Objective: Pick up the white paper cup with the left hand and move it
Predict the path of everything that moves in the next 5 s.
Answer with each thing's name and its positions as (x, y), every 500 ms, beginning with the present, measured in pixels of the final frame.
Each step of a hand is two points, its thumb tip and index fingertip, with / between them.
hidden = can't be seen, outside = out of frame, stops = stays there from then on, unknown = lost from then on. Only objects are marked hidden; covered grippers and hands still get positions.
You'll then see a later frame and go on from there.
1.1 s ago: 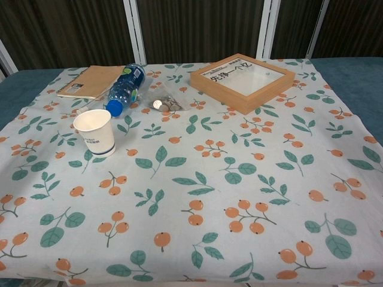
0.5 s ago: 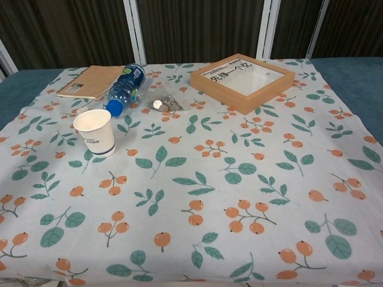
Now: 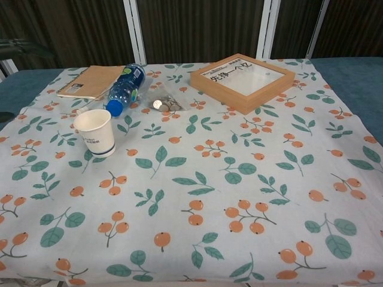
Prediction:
white paper cup: (96, 133) (96, 133) (96, 133) (96, 133) (96, 133) (104, 128) (125, 117) (129, 124) (126, 138) (124, 143) (124, 143)
left robot hand: (14, 115)/(53, 56) (73, 129)/(113, 84) (86, 138)/(126, 101) (85, 142)/(125, 110) (87, 140)/(120, 116) (95, 131)/(117, 115) (115, 118)/(128, 98) (119, 127)/(123, 105) (117, 145)/(123, 116) (113, 150)/(125, 105) (121, 148)/(147, 101)

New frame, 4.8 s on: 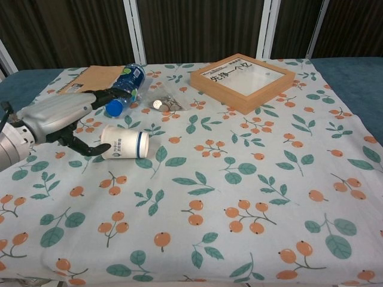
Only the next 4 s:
white paper cup: (124, 143) (124, 143) (123, 143) (123, 139) (119, 139) (143, 122) (145, 121) (133, 128) (123, 141)
left robot hand: (111, 146)/(132, 96) (136, 151)/(169, 110) (138, 154)/(167, 118) (132, 151)/(155, 128) (126, 149)/(145, 131) (148, 129)/(163, 105) (148, 119)/(154, 94) (136, 124)/(138, 99) (135, 136)/(133, 107)

